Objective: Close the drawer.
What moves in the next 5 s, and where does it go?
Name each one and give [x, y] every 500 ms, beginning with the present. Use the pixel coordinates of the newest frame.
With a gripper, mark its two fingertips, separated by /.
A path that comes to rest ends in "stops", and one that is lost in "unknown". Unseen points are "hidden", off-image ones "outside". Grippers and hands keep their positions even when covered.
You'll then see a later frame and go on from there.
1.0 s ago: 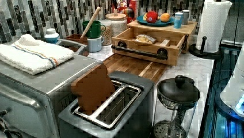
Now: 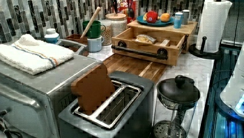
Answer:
wooden drawer with black handle: [148, 45] [148, 45] [148, 45] [148, 45] [148, 45] [149, 44] [152, 42] [155, 39] [158, 37] stops
black robot gripper: [115, 9]/[116, 8] [117, 24]/[119, 23] [120, 39]/[121, 38] [123, 53]/[125, 52] [130, 58]/[131, 56] [137, 56]/[138, 55] [137, 52]/[139, 50] [141, 47]/[142, 46] [145, 43]/[146, 42] [147, 42]/[148, 41] [147, 42]/[148, 41]

